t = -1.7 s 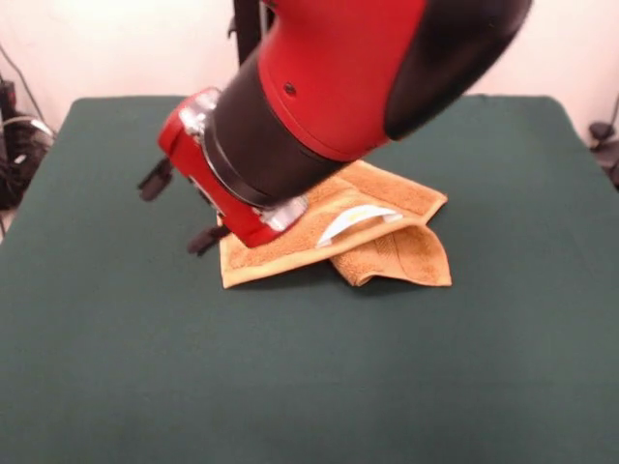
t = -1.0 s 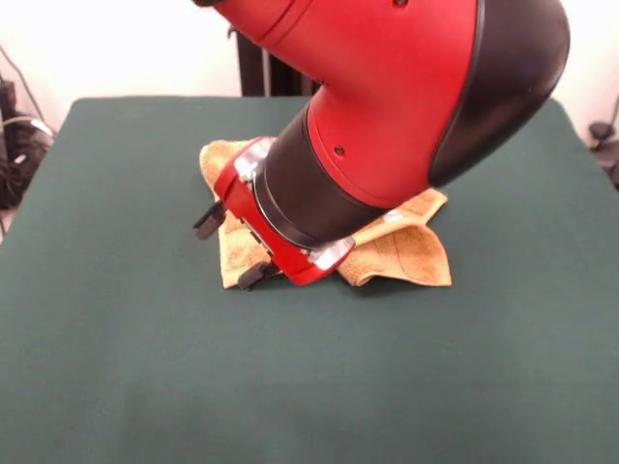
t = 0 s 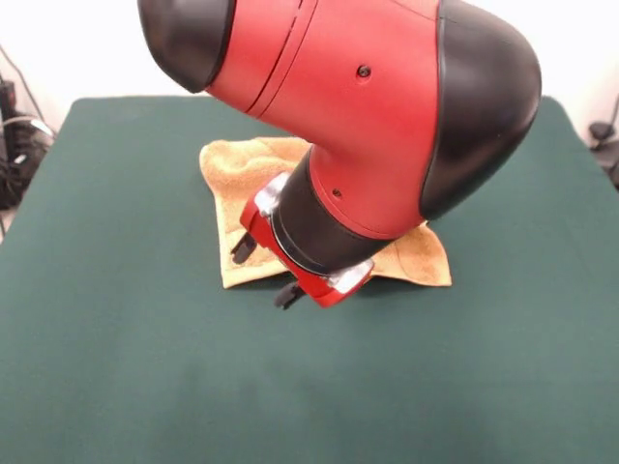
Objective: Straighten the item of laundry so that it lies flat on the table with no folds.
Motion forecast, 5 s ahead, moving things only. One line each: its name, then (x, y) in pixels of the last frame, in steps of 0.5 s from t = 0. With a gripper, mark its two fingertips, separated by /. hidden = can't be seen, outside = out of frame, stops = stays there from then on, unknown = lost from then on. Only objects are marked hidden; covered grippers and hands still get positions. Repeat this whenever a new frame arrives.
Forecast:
robot gripper: (237, 258)/(280, 304) (276, 271)/(316, 316) (291, 286)/(329, 330) (257, 285)/(294, 329) (225, 257)/(257, 301) (237, 241)/(265, 284) (266, 246)/(295, 287) (288, 250)/(318, 291) (286, 249)/(316, 289) (281, 242)/(311, 282) (279, 240)/(309, 281)

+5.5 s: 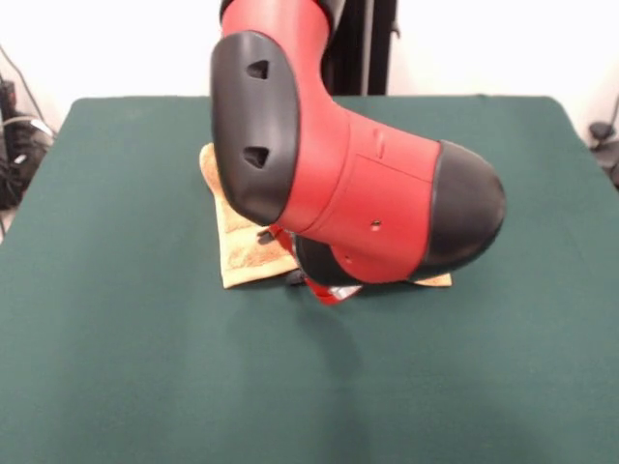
orange towel: (317, 211) (315, 210) (314, 209) (311, 211) (305, 212) (287, 214) (262, 228) (243, 243) (237, 248) (231, 252) (231, 252)
robot gripper: (260, 239)/(289, 279) (214, 231)/(238, 268) (207, 243)/(220, 261) (200, 251)/(210, 264) (183, 248)/(193, 262) (126, 219)/(138, 237) (76, 208)/(89, 228) (54, 212)/(67, 233) (36, 206)/(59, 241) (19, 214)/(39, 243) (14, 231)/(24, 246)

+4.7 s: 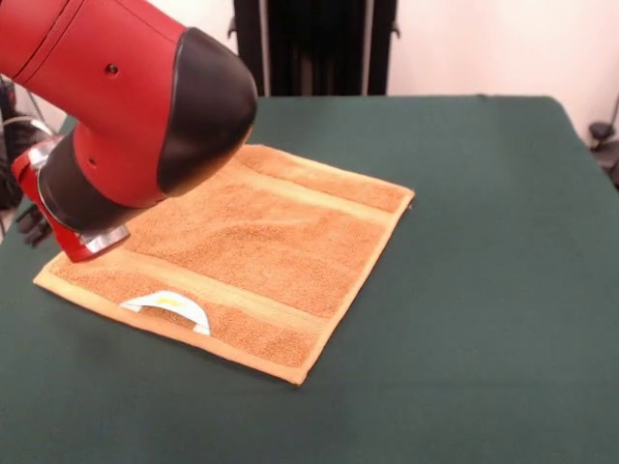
robot gripper: (21, 225)/(31, 240) (11, 233)/(21, 248) outside outside outside outside (8, 150)/(22, 148) (11, 180)/(26, 179) (64, 202)/(81, 202) (147, 216)/(163, 215) (189, 217)/(206, 216)

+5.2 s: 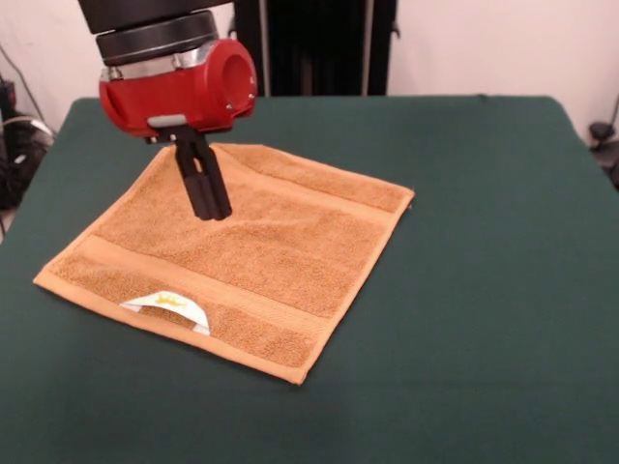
robot gripper: (206, 218)/(223, 217) (236, 221)/(254, 220) (243, 256)/(260, 255) (253, 322)/(268, 321) (254, 367)/(268, 366) (243, 374)/(257, 372) (246, 363)/(260, 362) (227, 340)/(242, 339) (203, 312)/(220, 312) (219, 306)/(235, 306) (254, 293)/(270, 292)

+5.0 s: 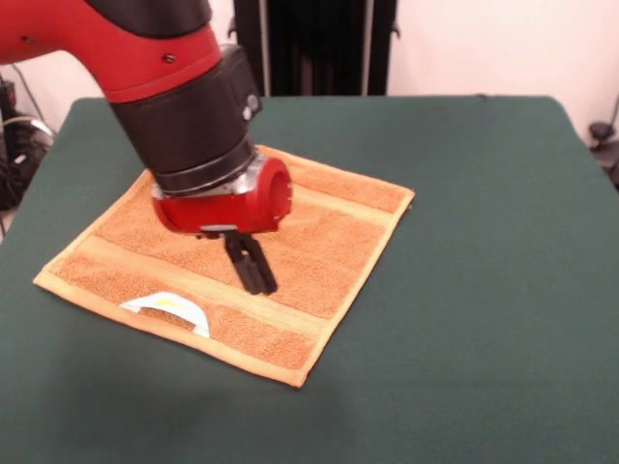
orange towel: (231, 253) (231, 253) (230, 254) (227, 255) (223, 265) (221, 276) stops
robot gripper: (254, 293)/(270, 292) (299, 298)/(315, 297) (303, 321)/(319, 320) (275, 336)/(290, 336) (240, 363)/(256, 363) (168, 402)/(185, 402) (82, 390)/(101, 392) (34, 316)/(54, 318) (37, 216)/(56, 218) (94, 145)/(111, 144) (130, 131)/(147, 131)

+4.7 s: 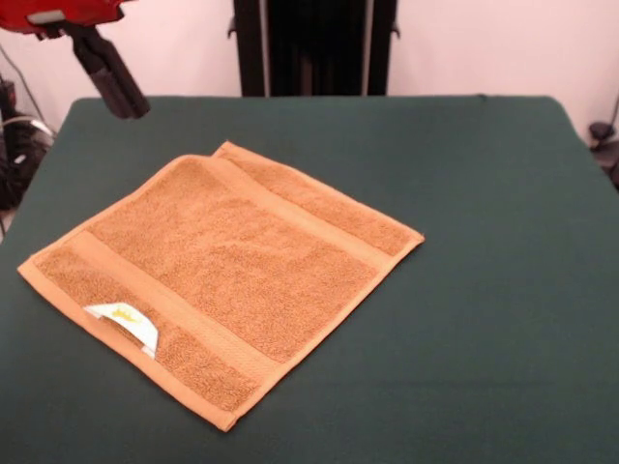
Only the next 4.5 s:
orange towel: (221, 276) (221, 276) (221, 276) (221, 276) (221, 276) (221, 276) (220, 274) (215, 267) stops
robot gripper: (124, 117)/(141, 115) (135, 141)/(152, 141) (142, 173)/(158, 174) (163, 202)/(178, 203) (199, 220)/(212, 222) (219, 224)/(232, 225) (208, 206)/(220, 208) (189, 193)/(201, 196) (184, 190)/(196, 193) (184, 190)/(196, 193)

